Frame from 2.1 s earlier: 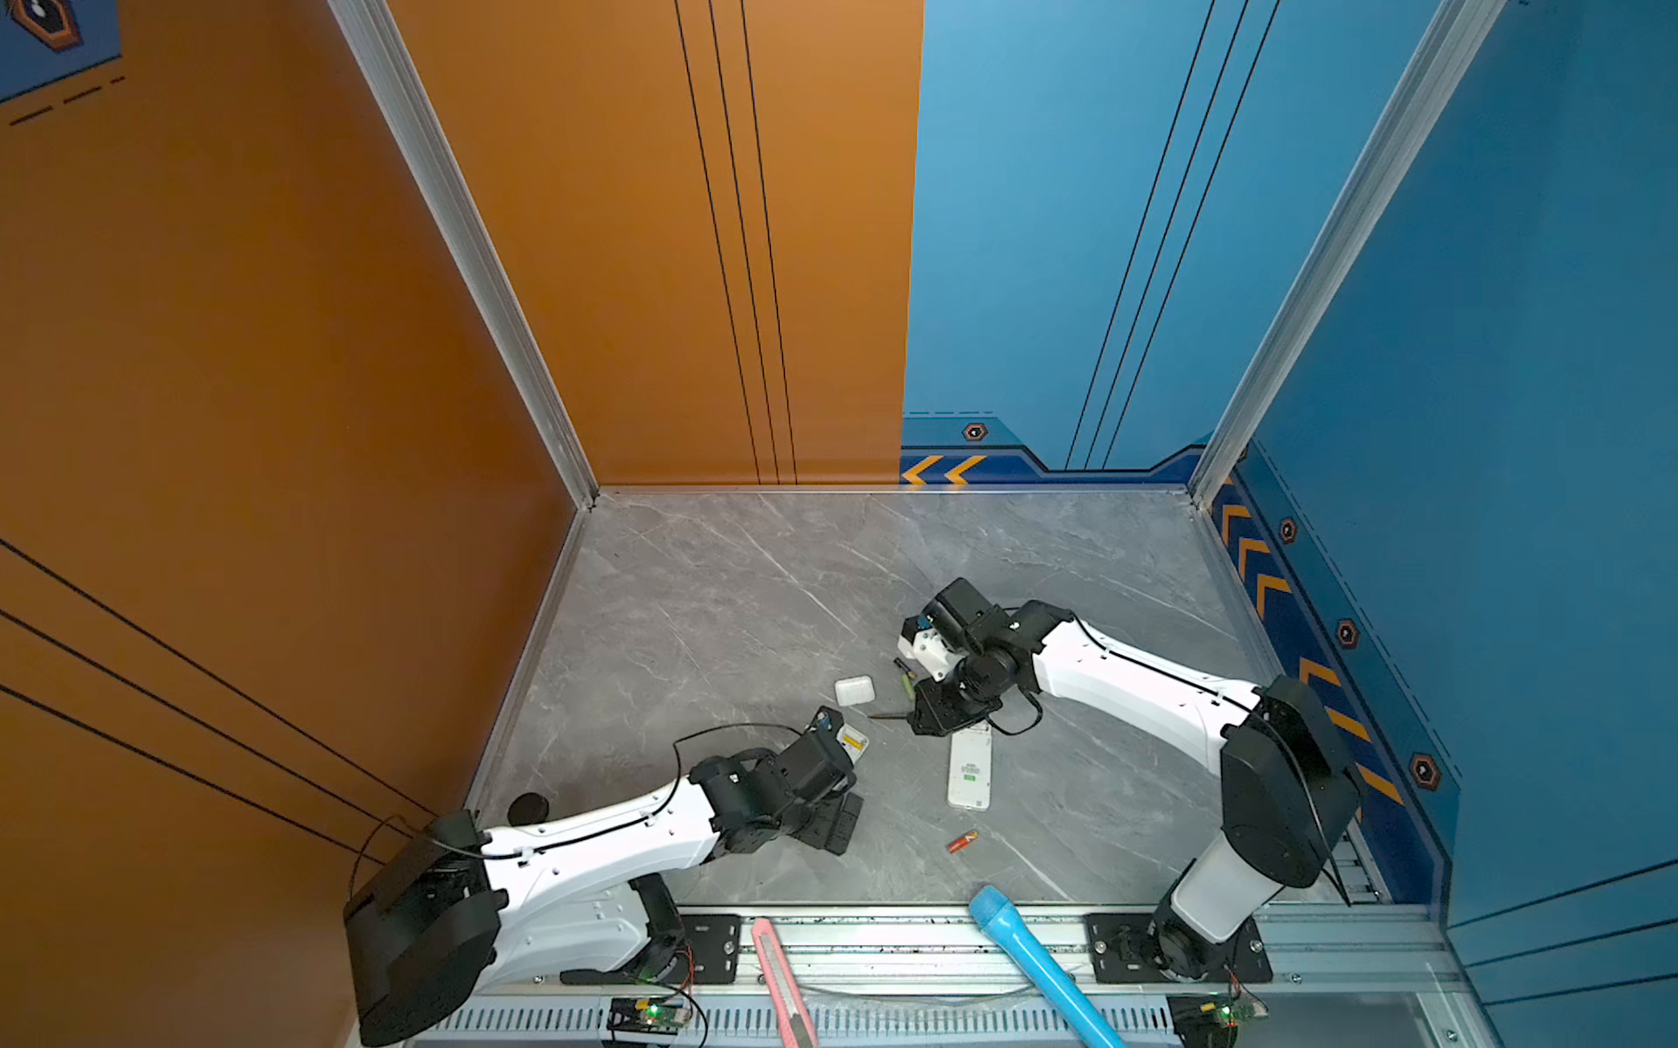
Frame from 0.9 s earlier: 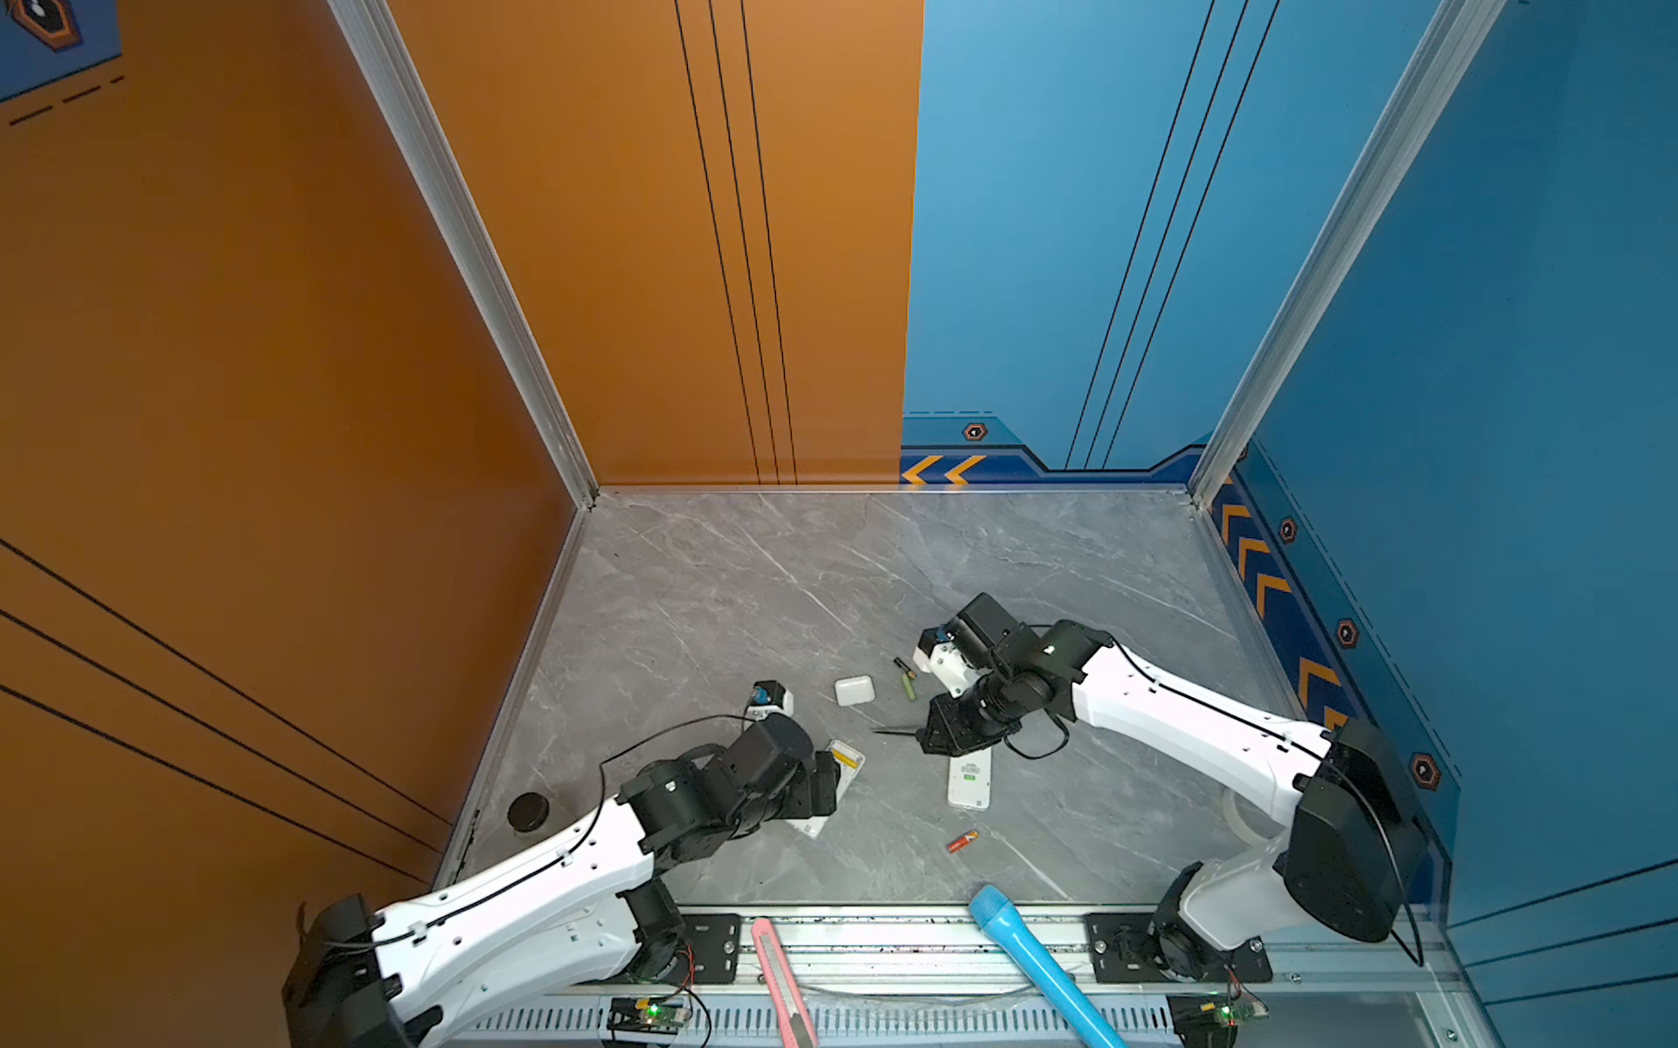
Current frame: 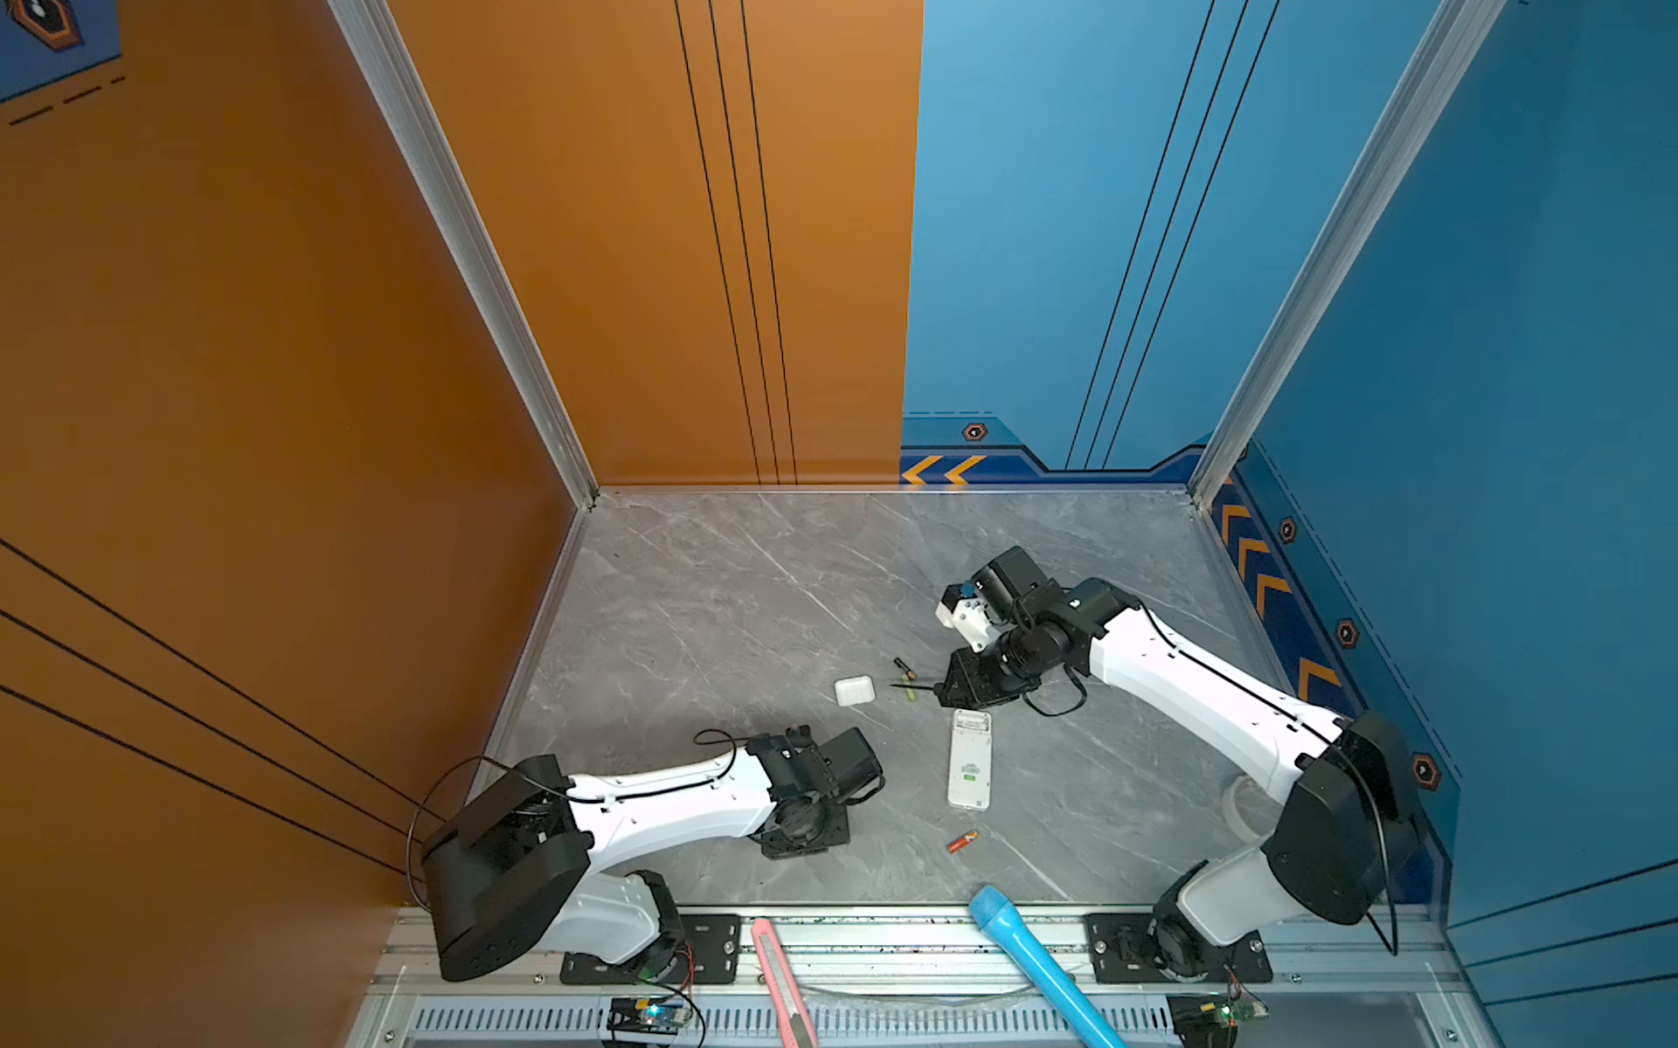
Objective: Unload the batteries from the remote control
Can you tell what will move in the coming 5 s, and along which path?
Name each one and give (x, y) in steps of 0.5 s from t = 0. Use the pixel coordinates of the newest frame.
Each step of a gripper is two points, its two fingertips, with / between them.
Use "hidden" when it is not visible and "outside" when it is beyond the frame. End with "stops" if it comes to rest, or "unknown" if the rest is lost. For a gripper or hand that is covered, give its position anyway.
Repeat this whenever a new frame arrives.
yellow battery: hidden (834, 817) (842, 815) (868, 809) (876, 807) (876, 807) (876, 807) (876, 807) (871, 809) (847, 820) (747, 883)
black and yellow screwdriver: (952, 689) (949, 705) (947, 768) (948, 794) (941, 823) (931, 846) (931, 844) (932, 846) (926, 844) stops
robot's left gripper: (815, 837)/(816, 837) (803, 792)/(807, 791) (811, 791)/(817, 789) (847, 808)/(848, 808) (835, 790)/(839, 789) (802, 744)/(837, 732) (824, 745)/(862, 732) (833, 749)/(869, 736) stops
robot's right gripper: (943, 701)/(956, 698) (942, 717)/(954, 714) (942, 779)/(955, 773) (950, 808)/(963, 801) (945, 839)/(958, 827) (929, 859)/(941, 843) (928, 855)/(940, 840) (934, 862)/(946, 846) (925, 860)/(937, 845) stops

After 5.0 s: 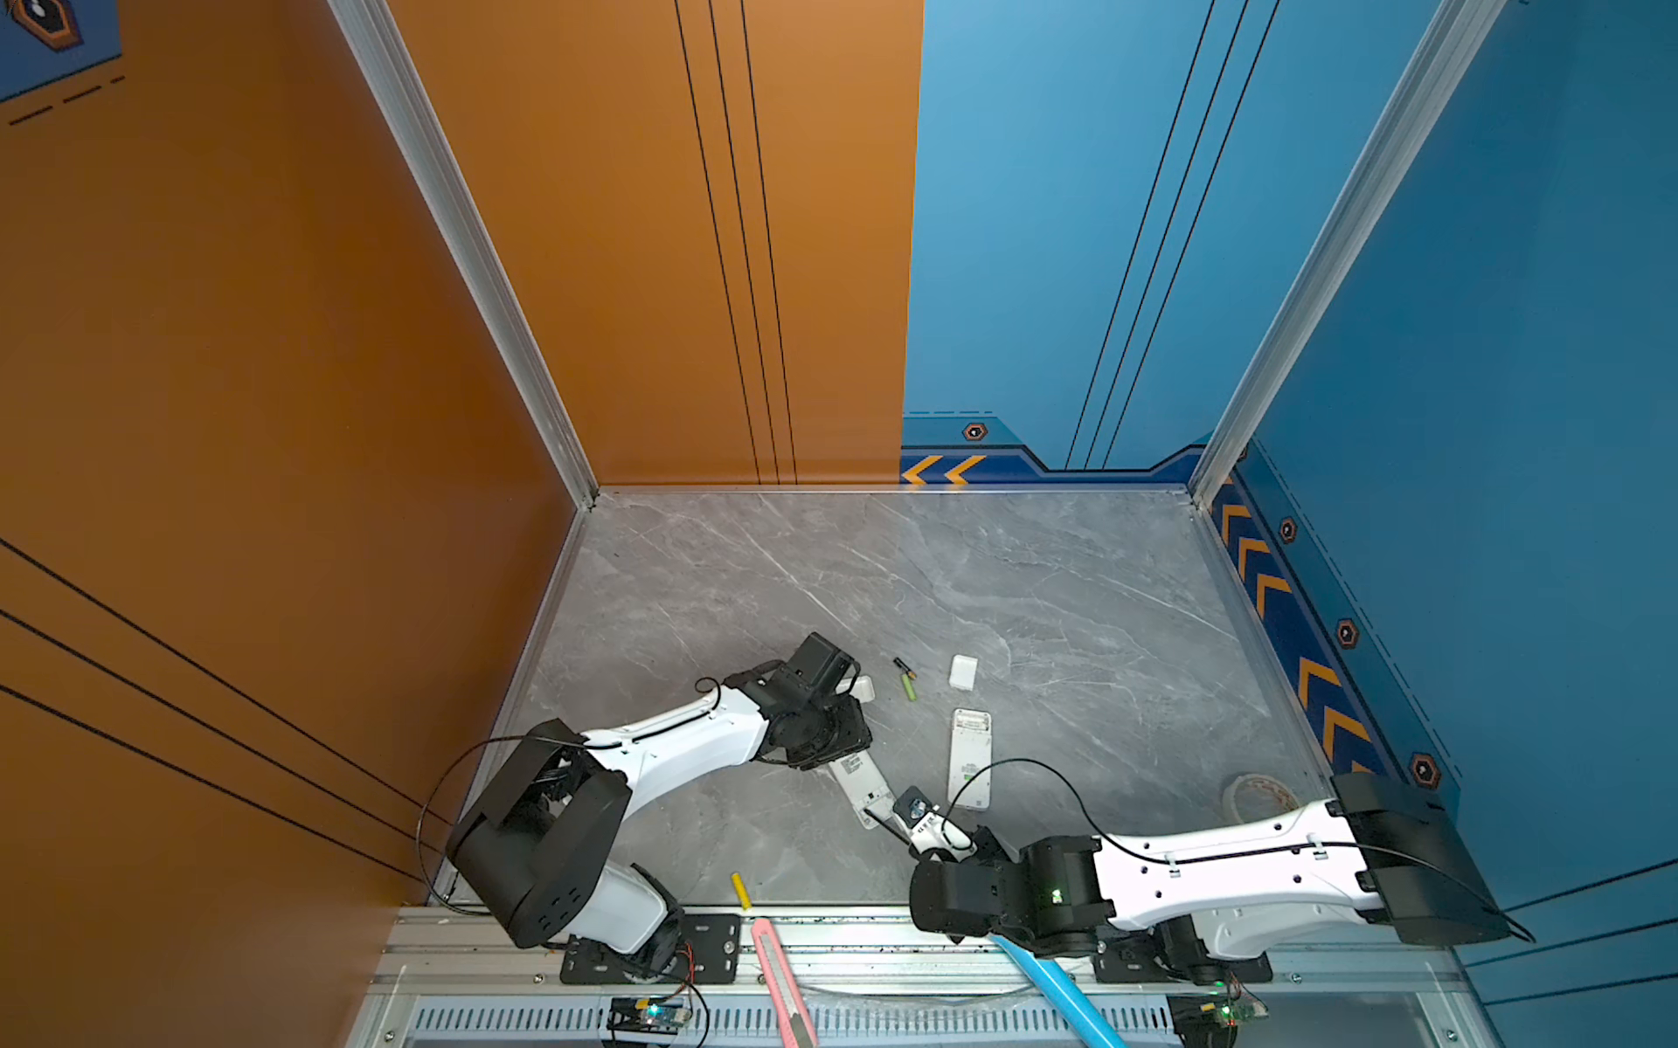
black and yellow screwdriver: (918, 849) (943, 780) (962, 768) (963, 763) (944, 756) (933, 749) (961, 742) (1005, 734) (1036, 729) stops
robot's left gripper: (837, 752)/(869, 741) (824, 750)/(860, 735) (813, 757)/(863, 736) (801, 751)/(860, 724) (750, 786)/(815, 760) (739, 797)/(806, 773) (739, 794)/(805, 770) (736, 803)/(804, 778) (709, 857)/(783, 834) (707, 887)/(772, 852) (701, 897)/(761, 880)
robot's right gripper: (922, 866)/(936, 852) (952, 796)/(967, 786) (964, 780)/(979, 773) (960, 772)/(976, 766) (939, 763)/(954, 758) (922, 756)/(938, 752) (943, 734)/(959, 731) (1040, 716)/(1056, 720) (1020, 739)/(1059, 746) (1010, 704)/(1076, 713) (1020, 685)/(1087, 694)

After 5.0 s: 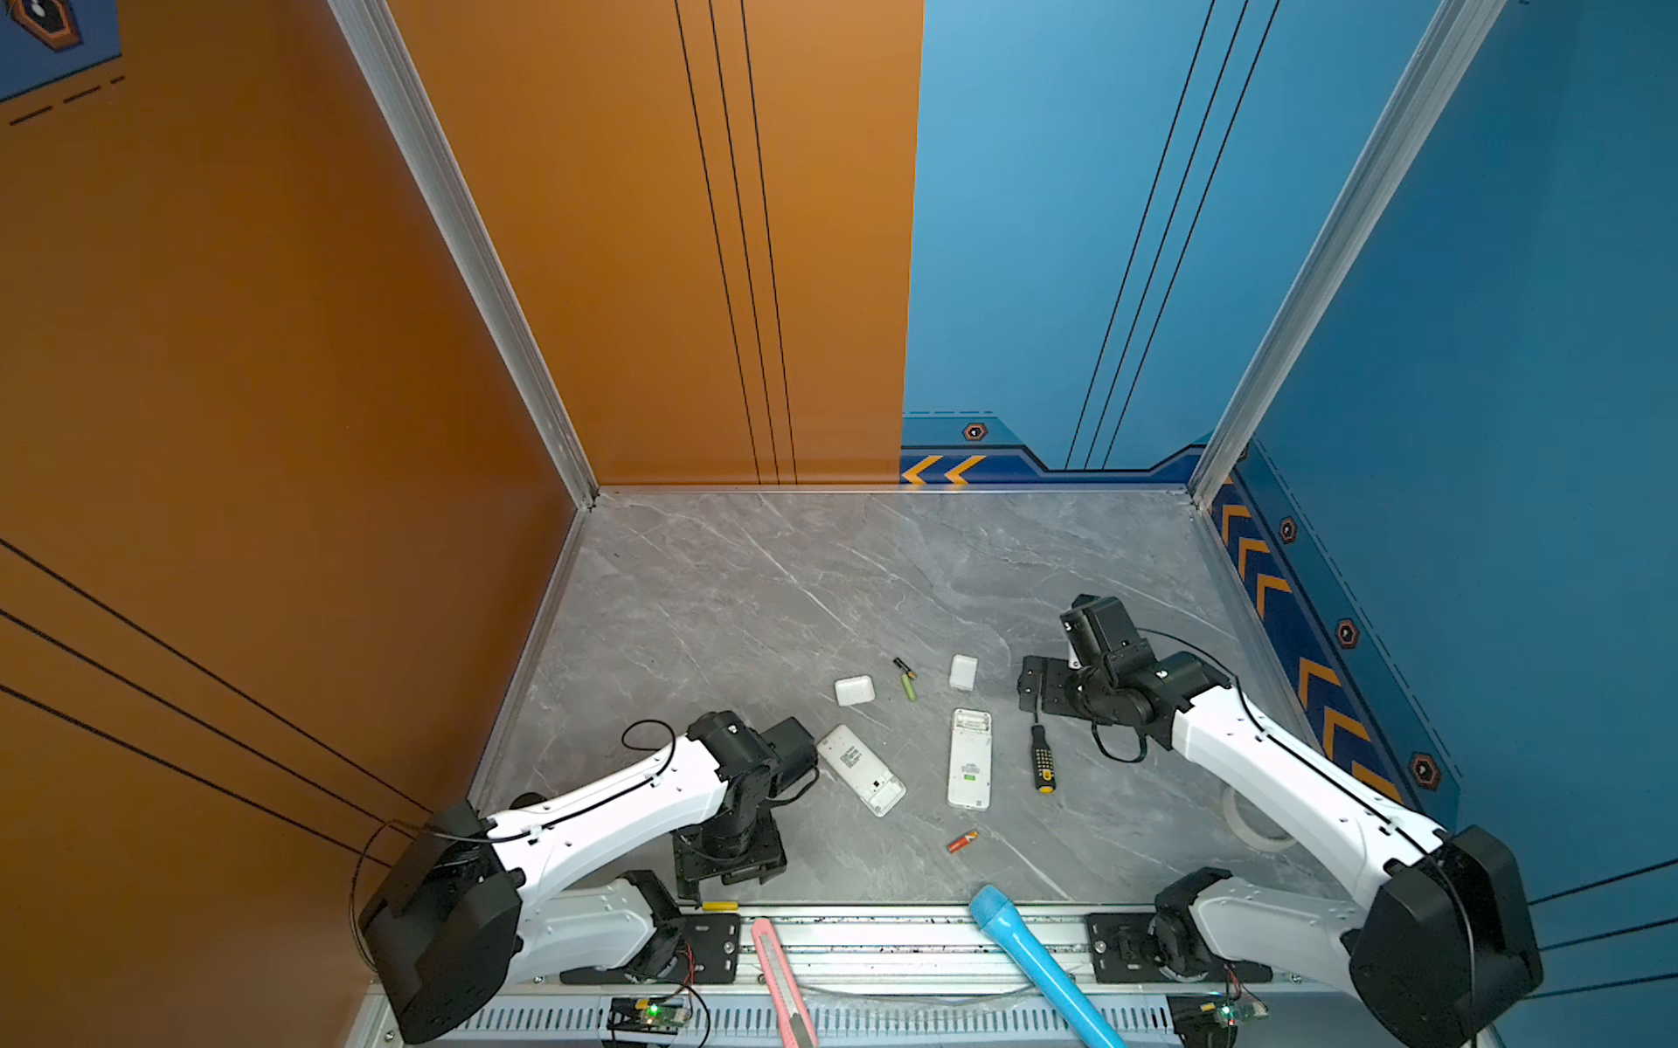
robot's left gripper: (701, 897)/(760, 881) (714, 899)/(762, 874) (714, 922)/(763, 889) (709, 915)/(755, 880) (712, 906)/(757, 871) (723, 880)/(764, 844) (719, 894)/(764, 859) (708, 909)/(753, 872) (711, 908)/(755, 870) (711, 905)/(753, 867) (732, 865)/(767, 825)
robot's right gripper: (1020, 685)/(1088, 694) (1025, 688)/(1093, 697) (1035, 694)/(1103, 705) (1043, 692)/(1110, 705) (1049, 696)/(1116, 711) (1049, 698)/(1115, 714) (1048, 701)/(1114, 717) stops

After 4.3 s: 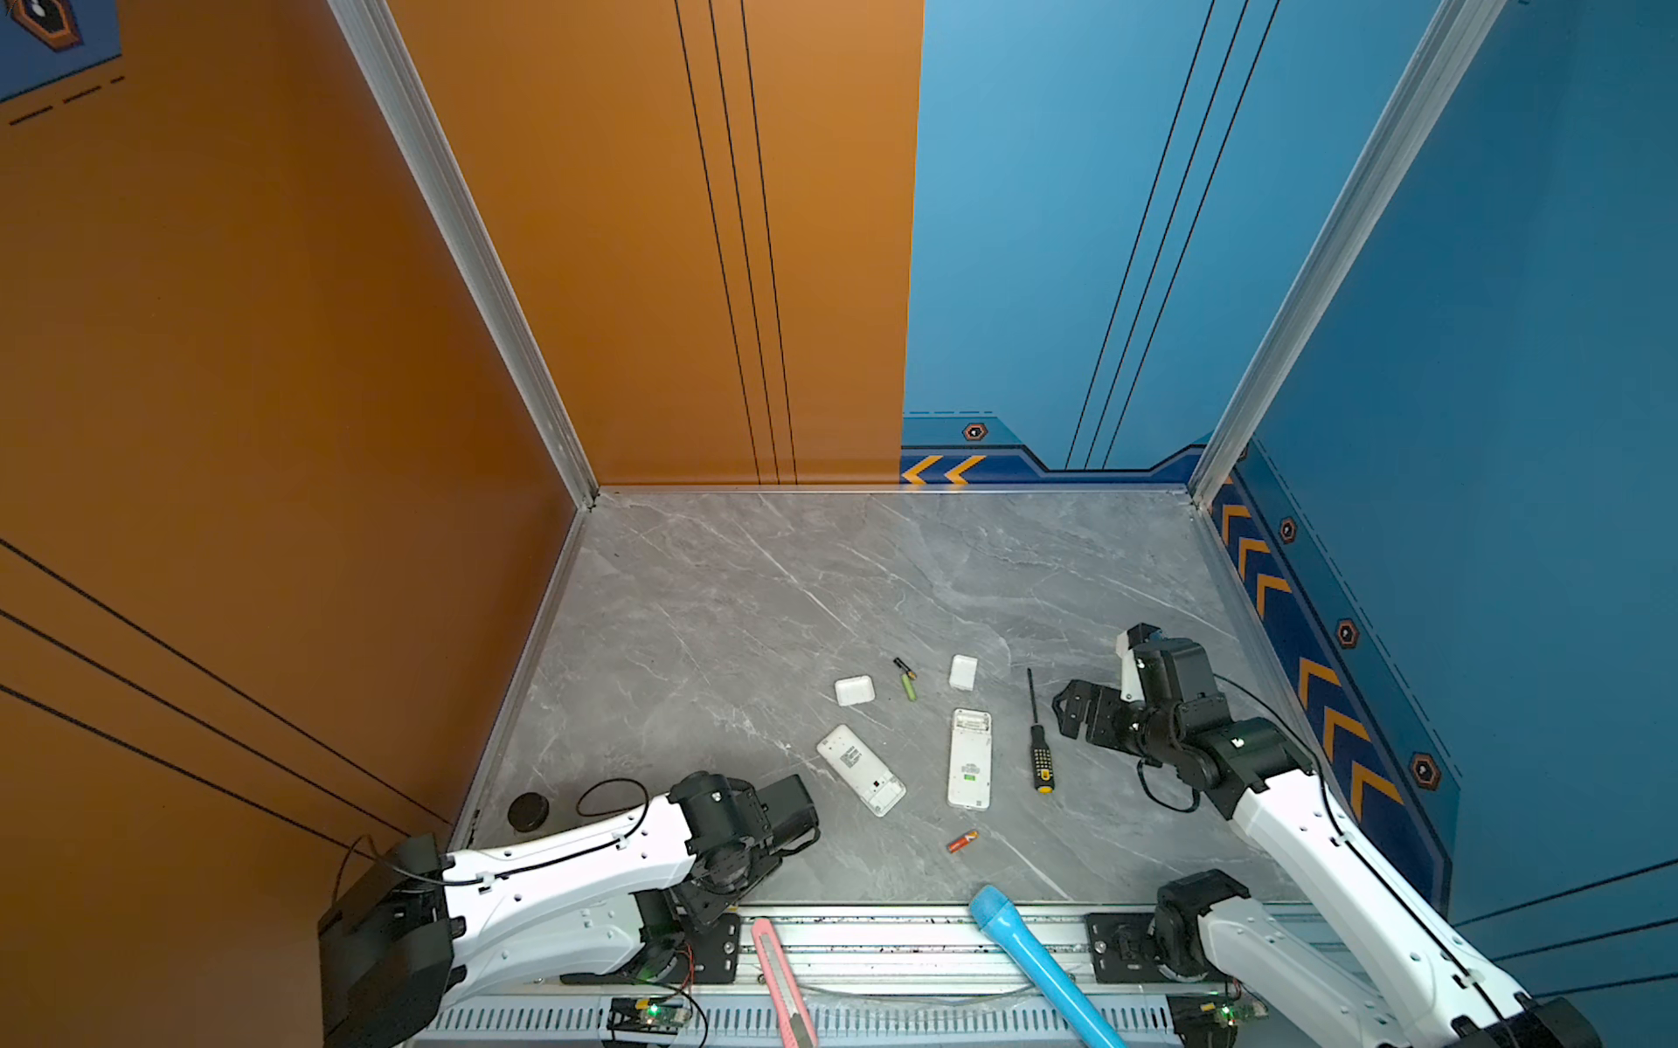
robot's left gripper: (711, 906)/(754, 869) (712, 897)/(751, 857) (722, 858)/(769, 808) (707, 892)/(767, 852) (692, 894)/(759, 871) (697, 901)/(754, 893) (690, 910)/(741, 907) stops

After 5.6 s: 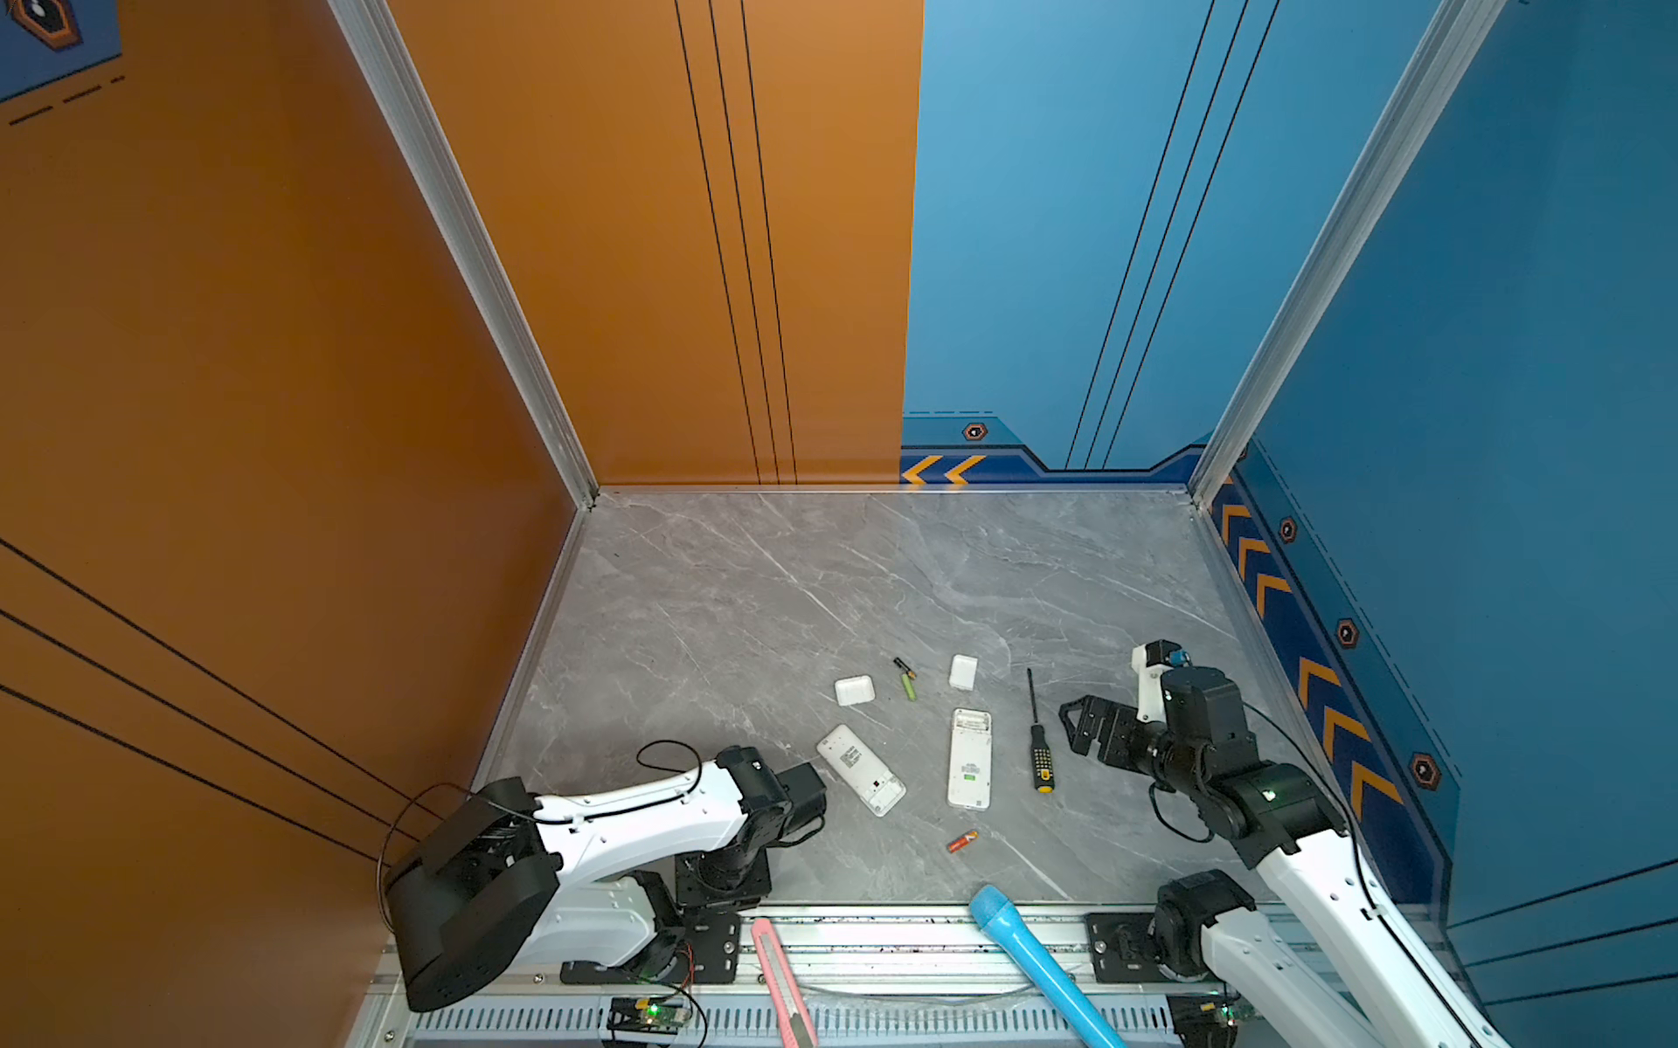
robot's left gripper: (695, 916)/(725, 912) (703, 912)/(728, 908) (723, 898)/(744, 887) (707, 893)/(749, 864) (714, 895)/(753, 863) (678, 806)/(716, 754) (626, 629)/(672, 581) (564, 612)/(616, 558) (561, 613)/(614, 558) (553, 607)/(606, 550) (549, 607)/(607, 546)
robot's right gripper: (1062, 711)/(1125, 728) (1063, 710)/(1126, 726) (1064, 709)/(1126, 725) (1063, 710)/(1124, 726) (1043, 715)/(1098, 727) (918, 843)/(946, 794) (795, 885)/(808, 848) (712, 906)/(725, 870) stops

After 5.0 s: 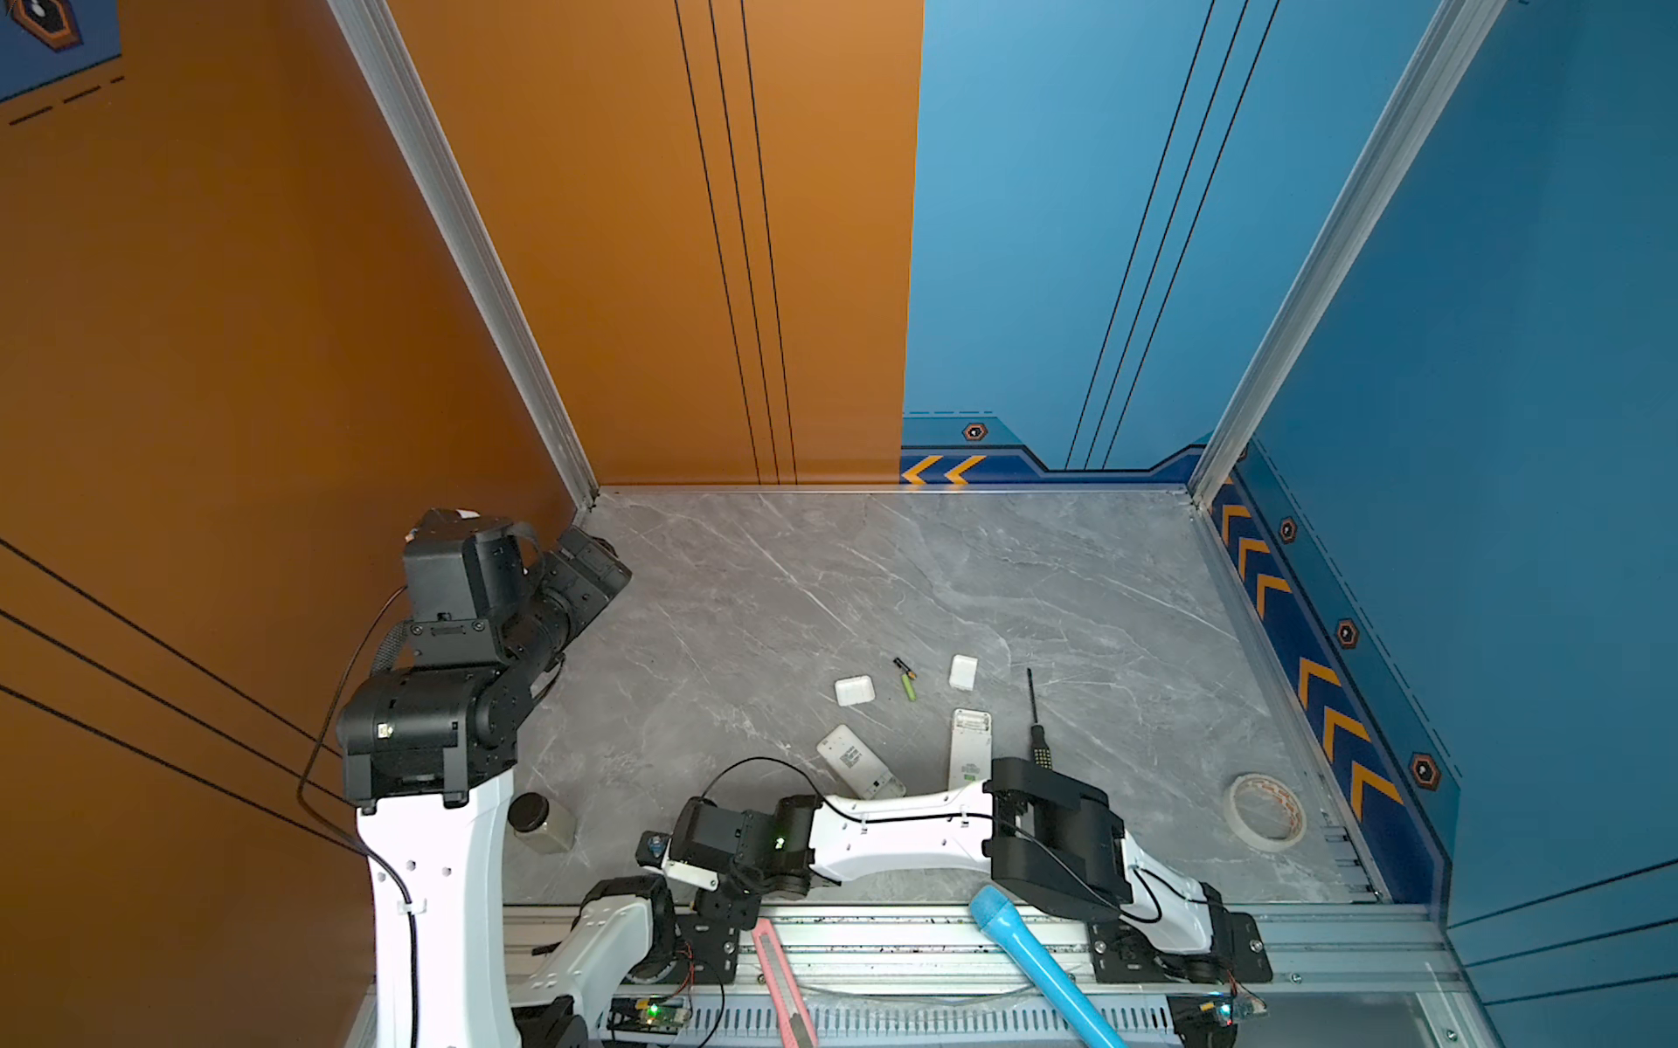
yellow battery: hidden hidden hidden (700, 854) hidden hidden hidden hidden hidden (944, 781) (944, 781)
robot's left gripper: (549, 607)/(607, 546) (543, 610)/(605, 545) (542, 611)/(604, 546) (552, 637)/(615, 575) (550, 637)/(614, 577) (547, 638)/(612, 577) (578, 641)/(644, 586) (688, 650)/(764, 624) (708, 692)/(783, 670) (667, 715)/(733, 682) (623, 683)/(690, 667)
robot's right gripper: (705, 906)/(714, 872) (711, 892)/(719, 860) (718, 860)/(723, 843) (718, 857)/(731, 815) (683, 871)/(694, 829) (693, 851)/(695, 845) (789, 799)/(792, 794) (918, 787)/(922, 784) (915, 785)/(940, 773) (1005, 657)/(1069, 659) (1134, 664)/(1201, 687)

